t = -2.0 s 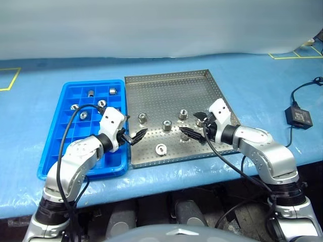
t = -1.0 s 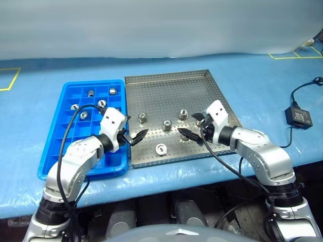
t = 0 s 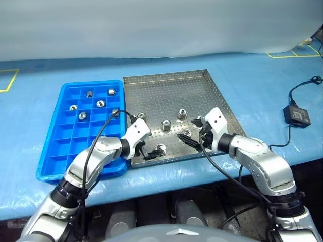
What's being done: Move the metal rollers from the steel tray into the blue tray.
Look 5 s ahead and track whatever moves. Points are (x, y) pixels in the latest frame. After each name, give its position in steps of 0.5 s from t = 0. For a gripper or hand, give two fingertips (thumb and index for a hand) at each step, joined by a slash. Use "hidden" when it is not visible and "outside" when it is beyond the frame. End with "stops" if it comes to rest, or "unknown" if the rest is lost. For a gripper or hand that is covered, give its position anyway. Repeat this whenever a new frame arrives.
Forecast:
metal roller: (161, 149) (161, 150) (154, 148) (120, 134) (82, 122) (77, 126) (72, 130) (64, 135) stops
metal roller: (142, 118) (141, 118) (141, 118) (145, 118) (151, 117) (151, 117) (148, 118) (142, 119) hidden (159, 119) (163, 139)
metal roller: (166, 126) (165, 126) (165, 126) (169, 126) (175, 126) (175, 126) (172, 126) (166, 126) stops
metal roller: (182, 114) (181, 114) (181, 114) (186, 115) (192, 115) (192, 115) (188, 115) (181, 114) stops
left gripper: (151, 135)/(165, 151) (156, 141)/(165, 151) (152, 143)/(159, 149) (116, 131)/(124, 134) (76, 123)/(85, 123) (72, 124)/(85, 123) (141, 99)/(155, 107) (141, 115)/(152, 121) (141, 116)/(151, 123) (141, 117)/(151, 122) (145, 114)/(156, 123)
right gripper: (178, 135)/(191, 121) (178, 134)/(192, 121) (177, 134)/(191, 120) (172, 134)/(185, 119) (167, 134)/(179, 119) (168, 131)/(181, 116) (172, 132)/(185, 116) (178, 133)/(193, 119) stops
hand on the right: outside outside (303, 195)/(298, 192) (294, 186)/(290, 182) (290, 183)/(286, 177) (285, 179)/(282, 173) (294, 166)/(284, 162) (144, 116)/(140, 112) (148, 118)/(143, 114) (163, 121)/(153, 118) (169, 119)/(164, 117)

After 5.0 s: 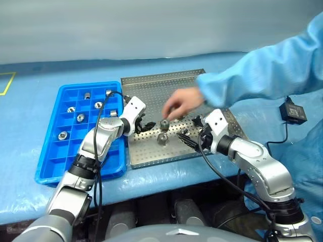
metal roller: (63, 136) (62, 136) (62, 137) (63, 136) (71, 131) (81, 125) (83, 124) (71, 130) (54, 141) (50, 145) (51, 144)
metal roller: (163, 139) (163, 141) (162, 141) (155, 135) (117, 109) (74, 145) hidden hidden (51, 175) (48, 180) (48, 177)
metal roller: (165, 125) (164, 125) (164, 125) (165, 125) (171, 126) (178, 128) (180, 128) (172, 127) (161, 123) (161, 113) (164, 101)
metal roller: (180, 114) (179, 114) (179, 113) (181, 114) (187, 115) hidden hidden hidden (175, 113) (171, 110) (171, 104)
metal roller: (185, 133) (184, 133) (184, 133) (185, 133) (189, 135) hidden hidden hidden (179, 133) (176, 132) (177, 132)
metal roller: (198, 120) (198, 120) (197, 119) (197, 119) hidden (214, 126) (216, 126) (206, 123) (192, 118) (189, 117) (189, 117)
left gripper: (145, 114)/(156, 123) (155, 125)/(163, 136) (161, 132)/(166, 142) (153, 129)/(159, 136) (110, 106)/(121, 109) (69, 144)/(79, 144) (77, 125)/(99, 123) (147, 104)/(162, 112) (155, 120)/(166, 126) (151, 122)/(162, 127) (149, 120)/(160, 126)
right gripper: (177, 134)/(192, 119) (176, 137)/(190, 122) (175, 139)/(189, 123) (173, 136)/(187, 120) (164, 137)/(175, 120) (161, 140)/(171, 123) (161, 140)/(171, 123) (169, 140)/(182, 124) (176, 141)/(191, 126) (174, 139)/(189, 124) (174, 139)/(189, 123)
hand on the right: (169, 119)/(164, 117) (244, 140)/(239, 133) (288, 153)/(283, 143) (289, 154)/(285, 144) (298, 162)/(295, 151) (294, 170)/(309, 162) (296, 172)/(310, 165) (254, 143)/(262, 136) (181, 108)/(178, 101) (163, 113)/(157, 105) (167, 106)/(159, 99)

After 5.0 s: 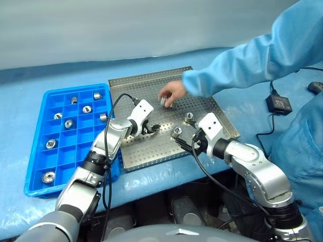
metal roller: (51, 144) (51, 144) (56, 141) (56, 141) (52, 143) (49, 145) hidden hidden hidden (77, 128) (76, 128)
metal roller: (48, 177) (49, 177) (52, 173) (52, 173) (50, 176) (47, 178) hidden hidden hidden hidden (70, 157)
metal roller: (164, 101) (314, 141) (311, 146) (183, 91) (200, 99) (218, 106) (189, 110) (182, 123) (177, 130) (176, 131) (175, 127)
metal roller: (171, 104) (320, 142) (318, 150) (180, 94) (172, 100) (164, 105) (175, 107) (184, 108) (189, 108) stops
metal roller: (177, 132) (177, 132) (180, 132) (180, 132) (167, 121) (153, 110) hidden hidden hidden hidden hidden
metal roller: (189, 117) (190, 118) (193, 118) (192, 118) (190, 117) (187, 117) (199, 120) (208, 123) (212, 125) stops
left gripper: (149, 120)/(160, 126) (146, 120)/(158, 125) (151, 115)/(162, 125) (174, 123)/(183, 135) (162, 114)/(172, 124) (150, 105)/(161, 112) (123, 111)/(138, 115) (103, 120)/(121, 123) (101, 121)/(123, 125) (118, 118)/(138, 128) (115, 125)/(137, 132)
right gripper: (174, 139)/(189, 123) (173, 138)/(188, 122) (173, 138)/(188, 123) (181, 143)/(194, 127) (178, 142)/(192, 127) (175, 141)/(189, 126) (167, 137)/(178, 122) (165, 134)/(177, 120) (165, 130)/(178, 118) (168, 135)/(178, 124) (170, 130)/(178, 122)
hand on the right: (167, 106)/(159, 99) (313, 148)/(309, 141) (312, 148)/(318, 155) (181, 100)/(176, 93) (202, 105)/(190, 99) (224, 111)/(204, 105) (223, 129)/(218, 122) (259, 158)/(259, 151) (280, 164)/(280, 158) (277, 105)/(266, 113) (119, 135)/(114, 138)

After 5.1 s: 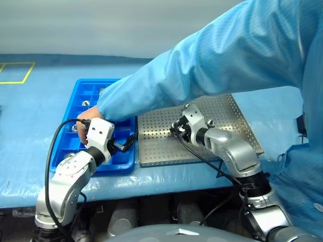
metal roller: (76, 128) (78, 127) (82, 124) (85, 122) (81, 124) (76, 127) (77, 126) (79, 125) (82, 123) (85, 122) (77, 126)
metal roller: (70, 157) (70, 157) hidden hidden hidden (68, 156) (69, 156) (71, 154) (75, 152) (78, 150) (70, 156)
metal roller: (175, 127) (157, 120) (124, 116) (115, 120) (113, 124) (110, 126) (111, 126) (113, 125) (115, 124) (118, 124) (110, 126)
metal roller: (188, 108) (189, 108) (196, 111) (198, 112) hidden hidden (190, 109) (192, 110) (195, 111) (197, 112) (190, 110)
metal roller: hidden (134, 103) hidden (167, 131) (163, 129) (159, 128) (159, 127) (151, 131) (125, 142) (104, 151) hidden
metal roller: (210, 124) hidden (216, 127) (220, 130) hidden hidden (212, 126) (214, 128) (217, 129) (219, 130) hidden
left gripper: (114, 126)/(137, 133) (99, 131)/(121, 138) (90, 134)/(113, 138) (87, 136)/(111, 139) (100, 129)/(122, 134) (112, 122)/(133, 130) (110, 125)/(131, 133) (101, 132)/(123, 138) (85, 141)/(108, 146) (73, 149)/(97, 153) (112, 131)/(133, 140)
right gripper: (170, 130)/(178, 122) (151, 124)/(160, 115) (119, 121)/(128, 111) (112, 119)/(121, 110) (137, 118)/(148, 110) (159, 122)/(171, 113) (157, 128)/(167, 119) (147, 134)/(155, 126) (122, 146)/(128, 136) (101, 155)/(106, 144) (149, 136)/(156, 128)
hand on the right: (88, 141)/(83, 143) (134, 100)/(131, 97) (249, 160)/(245, 154) (299, 197)/(304, 193) (306, 205)/(309, 202) (314, 212)/(310, 206) outside outside outside outside outside

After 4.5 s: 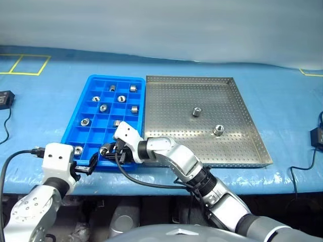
metal roller: (85, 122) (77, 126) (68, 131) (69, 131) (70, 130) (74, 128) (79, 125) (71, 131) (55, 142) (40, 153) (28, 164)
metal roller: (78, 150) (70, 156) (62, 162) (63, 161) (64, 161) hidden hidden hidden hidden (37, 188) (28, 201)
metal roller: (118, 124) (110, 126) (103, 129) (104, 128) (104, 128) (112, 126) (112, 125) (105, 129) (91, 136) (77, 143) (66, 150)
metal roller: (197, 112) (190, 110) (182, 108) (183, 108) (184, 108) (187, 109) (191, 110) (184, 109) (170, 107) (156, 105) hidden
metal roller: (104, 151) hidden hidden hidden hidden (107, 154) (108, 154) (101, 158) (88, 166) (76, 174) (69, 182)
metal roller: (219, 130) hidden (200, 124) (199, 124) (198, 124) (153, 122) (127, 132) hidden hidden hidden (83, 162)
left gripper: (73, 149)/(97, 153) (112, 131)/(133, 140) (148, 119)/(166, 133) (143, 123)/(161, 136) (138, 127)/(156, 139) (104, 131)/(124, 138) (91, 133)/(112, 138) (106, 126)/(125, 131) (132, 114)/(147, 119) (157, 101)/(168, 107) (152, 105)/(161, 109)
right gripper: (101, 155)/(106, 144) (149, 136)/(156, 128) (190, 120)/(200, 114) (190, 122)/(200, 116) (191, 124)/(200, 117) (144, 127)/(155, 117) (122, 138)/(131, 125) (134, 137)/(145, 125) (154, 136)/(169, 128) (175, 135)/(192, 132) (177, 137)/(195, 133)

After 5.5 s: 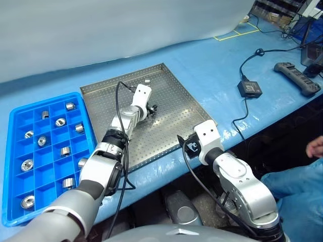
metal roller: (27, 165) (27, 165) (27, 165) (28, 164) (26, 167) (23, 169) (28, 165) (37, 155) hidden hidden (72, 131)
metal roller: (28, 202) (28, 202) (28, 201) (28, 201) (27, 203) (25, 206) (29, 201) (43, 185) (69, 159) hidden hidden
metal roller: (65, 151) (65, 151) (65, 151) (65, 150) (64, 152) (62, 154) (62, 154) hidden (107, 128) (107, 128) hidden
metal roller: (147, 82) (145, 83) (142, 92) (144, 115) (140, 116) (139, 117) (137, 114) (118, 108) (77, 126) (85, 138) hidden
metal roller: (69, 183) (68, 183) (68, 183) hidden hidden hidden hidden hidden (103, 156) stops
metal roller: (83, 163) hidden hidden hidden hidden hidden hidden (97, 154) (120, 143) stops
left gripper: (149, 103)/(156, 106) (143, 97)/(154, 101) (135, 91)/(150, 97) (132, 97)/(148, 107) (138, 112)/(152, 120) (135, 116)/(145, 120) (132, 111)/(143, 116) (112, 105)/(126, 109) (72, 125)/(85, 124) (86, 131)/(102, 132) (123, 112)/(141, 122)
right gripper: (177, 135)/(195, 131) (176, 134)/(194, 130) (175, 133)/(192, 129) (173, 133)/(191, 129) (175, 134)/(193, 130) (176, 132)/(195, 129) (168, 134)/(185, 126) (152, 137)/(164, 122) (145, 137)/(157, 122) (149, 137)/(160, 122) (165, 129)/(177, 117)
hand on the right: (314, 154)/(308, 155) (222, 113)/(214, 110) (148, 93)/(139, 87) (184, 118)/(178, 113) (303, 157)/(298, 157) outside outside outside outside outside outside

